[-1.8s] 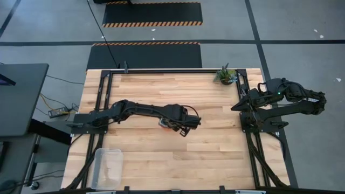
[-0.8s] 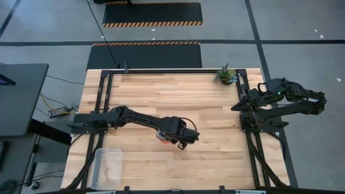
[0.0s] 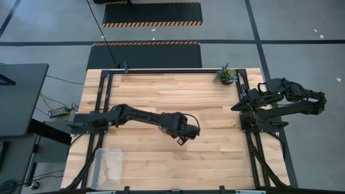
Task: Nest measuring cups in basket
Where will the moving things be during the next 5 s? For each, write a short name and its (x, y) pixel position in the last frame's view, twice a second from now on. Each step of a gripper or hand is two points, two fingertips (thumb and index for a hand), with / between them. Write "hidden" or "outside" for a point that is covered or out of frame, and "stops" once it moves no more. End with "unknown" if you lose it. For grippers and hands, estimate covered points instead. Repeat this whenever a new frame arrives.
stack of nested measuring cups: (169, 127) (170, 123) (172, 119) hidden hidden (169, 110) (167, 113) hidden (129, 133) (122, 139) (110, 150)
robot's left gripper: (170, 128)/(172, 130) (171, 120)/(172, 123) (172, 119)/(173, 122) (171, 115)/(172, 118) (169, 109)/(170, 112) (166, 108)/(168, 111) (164, 113)/(166, 116) (156, 124)/(158, 127) (135, 129)/(138, 131) (123, 140)/(126, 142) (112, 153)/(116, 153)
robot's right gripper: (231, 110)/(231, 109) (231, 110)/(231, 109) (230, 108)/(230, 107) (230, 108)/(230, 107) (230, 108)/(230, 107) (230, 108)/(230, 107) (230, 108)/(230, 107) (230, 107)/(230, 107) (230, 107)/(230, 106) (229, 106)/(229, 105) (222, 113)/(222, 113)

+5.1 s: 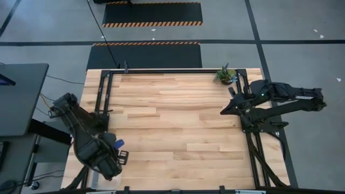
stack of nested measuring cups: (108, 153) (102, 156) (107, 165) (108, 168) (108, 170) (109, 172) (109, 172) (109, 172) (111, 171) stops
robot's left gripper: (110, 155)/(114, 155) (101, 159)/(105, 160) (103, 169)/(107, 169) (107, 172)/(111, 172) (107, 171)/(111, 171) (109, 174)/(113, 174) (106, 176)/(111, 176) (107, 177)/(112, 178) (109, 176)/(114, 176) (114, 174)/(118, 174) (115, 174)/(120, 175)
robot's right gripper: (221, 114)/(220, 113) (217, 123)/(217, 122) (213, 124)/(213, 123) (217, 128)/(216, 127) (217, 128)/(216, 127) (217, 128)/(216, 127) (215, 126)/(215, 125) stops

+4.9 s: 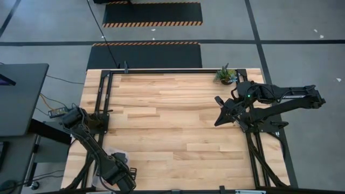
robot's left gripper: (115, 174)/(120, 175) (113, 176)/(117, 177) (112, 175)/(117, 176) (108, 181)/(115, 183) (114, 178)/(122, 179) (135, 161)/(141, 164) (134, 158)/(141, 160) (129, 159)/(135, 161) (128, 156)/(135, 158) (139, 130)/(143, 137) (130, 100)/(134, 108)
robot's right gripper: (215, 126)/(215, 125) (214, 124)/(213, 124) (214, 124)/(213, 123) (214, 124)/(213, 123) (214, 124)/(213, 124) (214, 124)/(213, 123) (214, 124)/(213, 123) (214, 124)/(213, 124) (214, 124)/(214, 123) (225, 115)/(225, 114) (236, 106)/(236, 105)

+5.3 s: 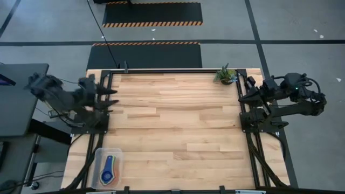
robot's left gripper: (119, 92)/(120, 101) (93, 83)/(91, 91) (81, 76)/(78, 83) (73, 72)/(69, 79) (71, 74)/(67, 81) (82, 82)/(78, 89) (105, 101)/(102, 109) (118, 122)/(114, 129) (125, 128)/(122, 135) (129, 131)/(126, 138) (129, 132)/(126, 139)
robot's right gripper: (239, 100)/(238, 100) (242, 90)/(242, 90) (252, 88)/(252, 88) (258, 89)/(258, 88) (257, 87)/(257, 86) (240, 92)/(240, 91) (227, 98)/(227, 98) (222, 106)/(222, 105) (216, 112)/(216, 111) (214, 114)/(214, 114) (214, 115)/(214, 115)

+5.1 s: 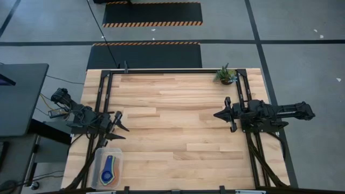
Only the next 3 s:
human hand: outside outside outside (5, 177)/(14, 174) (6, 178)/(14, 180) (5, 181)/(12, 182) (2, 185)/(11, 183)

